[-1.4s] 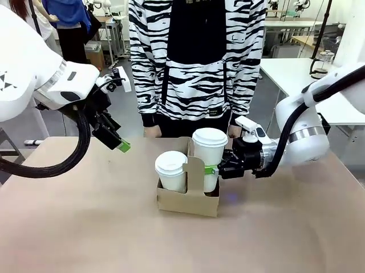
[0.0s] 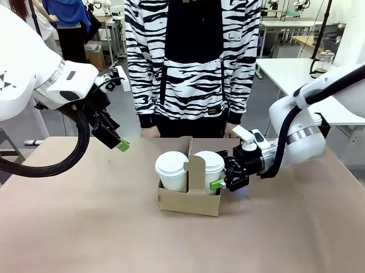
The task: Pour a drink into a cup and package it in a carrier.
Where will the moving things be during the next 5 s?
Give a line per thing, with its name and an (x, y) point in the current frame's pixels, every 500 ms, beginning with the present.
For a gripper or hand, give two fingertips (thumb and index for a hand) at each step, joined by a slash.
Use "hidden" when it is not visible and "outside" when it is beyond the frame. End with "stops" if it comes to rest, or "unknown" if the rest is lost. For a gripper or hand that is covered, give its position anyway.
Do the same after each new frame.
white lidded paper cup: (208, 177) (208, 177) (209, 178) (209, 178) (209, 178) (209, 178) (210, 174) (218, 150) hidden hidden (275, 70)
white lidded paper cup: (174, 177) (174, 177) (174, 177) (174, 177) (174, 177) (174, 177) (175, 173) (189, 151) (234, 116) (265, 90) (286, 75)
brown cardboard cup carrier: (190, 184) (190, 184) (190, 184) (190, 184) (190, 184) (190, 184) (190, 181) (201, 159) (237, 121) (263, 94) (280, 78)
hand on the left: (159, 139)/(155, 146) (159, 139)/(155, 145) (159, 139)/(156, 145) (160, 139)/(156, 145) (167, 133)/(163, 138) (183, 127)/(177, 135) (194, 136)/(187, 143) (210, 125)/(205, 129) (251, 89)/(246, 93) (278, 67)/(275, 71) (297, 52)/(294, 56)
robot's right gripper: (198, 169)/(209, 186) (216, 156)/(226, 174) (271, 137)/(267, 148) (294, 131)/(282, 140) stops

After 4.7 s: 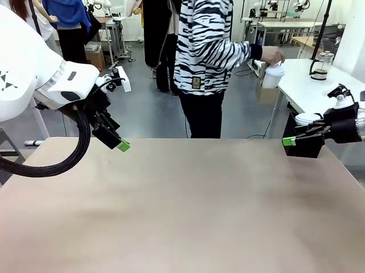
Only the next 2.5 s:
white lidded paper cup: hidden (286, 70) (307, 69) (321, 68) (325, 69) (326, 69)
white lidded paper cup: (271, 81) (300, 73) (321, 71) hidden hidden hidden
brown cardboard cup carrier: (269, 85) (292, 76) (316, 73) (329, 71) stops
hand on the left: (283, 60)/(281, 64) (307, 52)/(304, 55) (328, 50)/(327, 53) (343, 48)/(346, 50) (346, 50)/(348, 52) (318, 71)/(315, 77)

